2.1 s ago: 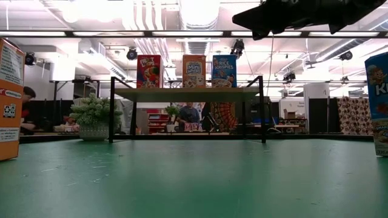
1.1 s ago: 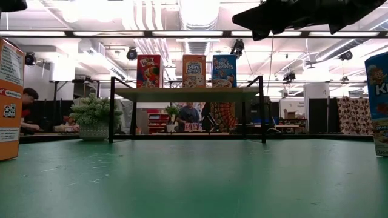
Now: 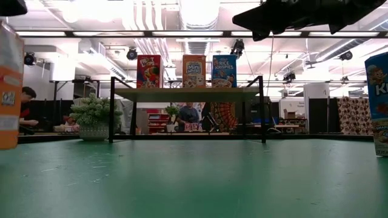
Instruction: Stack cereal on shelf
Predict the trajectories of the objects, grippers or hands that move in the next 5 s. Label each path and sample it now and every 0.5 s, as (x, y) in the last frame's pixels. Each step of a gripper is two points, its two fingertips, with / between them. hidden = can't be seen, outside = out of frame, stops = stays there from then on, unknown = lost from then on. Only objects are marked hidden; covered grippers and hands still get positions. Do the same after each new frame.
orange Mini Wheats cereal box: (7, 86) (75, 69) (142, 52) (185, 47) (192, 61) (195, 62) (196, 62) (195, 62) (194, 63) (192, 65) (190, 66)
robot's left gripper: outside (94, 17)/(85, 6) (162, 18)/(160, 14) (179, 31)/(180, 30) (184, 46)/(186, 45) (188, 47)/(190, 46) (190, 45)/(192, 44) (190, 45)/(192, 44) (190, 45)/(192, 44) (189, 46)/(192, 45) (186, 39)/(189, 38)
robot's right gripper: (234, 19)/(234, 19) outside (254, 4)/(254, 4) (254, 6)/(254, 6) stops

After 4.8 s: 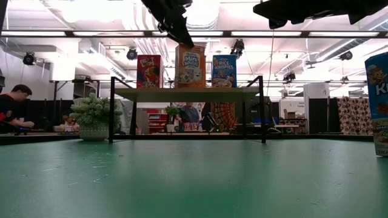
robot's left gripper: (189, 45)/(191, 45) (180, 26)/(183, 24) (168, 51)/(169, 51) (177, 52)/(178, 52) (175, 52)/(175, 52) (194, 20)/(194, 20) (202, 39)/(203, 39) (201, 46)/(202, 46) (201, 43)/(202, 44) (196, 38)/(197, 39) (199, 45)/(199, 46)

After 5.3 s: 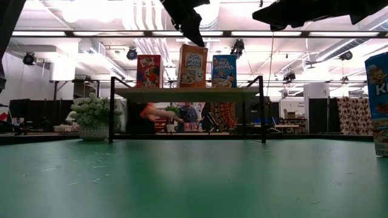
robot's left gripper: (201, 45)/(202, 45) (201, 40)/(201, 40) (172, 33)/(172, 33) (170, 55)/(170, 56) (180, 52)/(180, 52) (184, 36)/(185, 37) (209, 30)/(210, 30) (207, 43)/(208, 44) (205, 44)/(206, 45) (204, 22)/(205, 22) (198, 9)/(198, 8)

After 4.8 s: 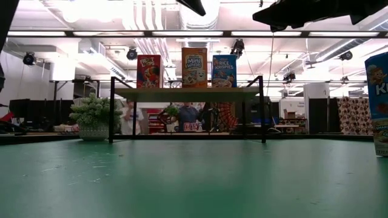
blue Rice Krispies cereal box: (382, 104) (382, 104) (382, 104) (382, 104) (382, 104) (382, 104) (382, 104) (382, 104) (343, 77) (305, 50) (233, 22)
robot's left gripper: (201, 13)/(202, 13) outside (154, 10)/(154, 8) (146, 18)/(146, 17) stops
robot's right gripper: (254, 16)/(254, 16) (252, 18)/(252, 18) outside outside (373, 24)/(373, 24) outside outside outside outside (321, 23)/(323, 34) (247, 3)/(246, 12)

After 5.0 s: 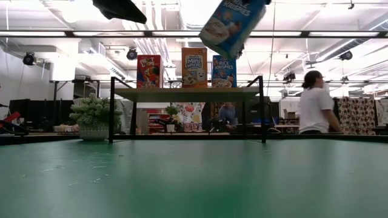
blue Rice Krispies cereal box: (233, 22) (235, 38) (236, 64) (235, 62) (232, 64) (230, 66) stops
robot's left gripper: (145, 21)/(145, 20) (145, 21)/(145, 20) (145, 20)/(145, 19) (146, 19)/(146, 18) (146, 18)/(146, 17) (147, 18)/(147, 17) (147, 18)/(147, 17) (147, 16)/(147, 15) (146, 22)/(146, 20) (147, 10)/(147, 8) outside
robot's right gripper: (247, 3)/(246, 12) (243, 25)/(240, 27) (242, 52)/(238, 51) (240, 51)/(237, 50) (237, 50)/(235, 49) (236, 49)/(232, 48) (232, 37)/(231, 37) (234, 24)/(234, 25) (251, 4)/(251, 5) (343, 26)/(343, 27) outside

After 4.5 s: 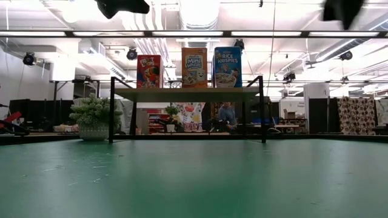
red Froot Loops cereal box: hidden hidden hidden hidden (346, 91) (309, 87) (247, 80) (202, 74) (190, 72) (187, 71) (185, 70)
robot's left gripper: (147, 10)/(147, 8) outside outside outside outside (171, 1)/outside outside (176, 31)/(179, 16) (175, 46)/(179, 37) (174, 52)/(178, 48) (179, 55)/(182, 51)
robot's right gripper: (343, 26)/(343, 27) outside outside outside outside (289, 41)/(286, 54) (253, 58)/(248, 63) (216, 52)/(210, 54) (202, 51)/(197, 52) (202, 52)/(197, 53) (199, 48)/(194, 50)

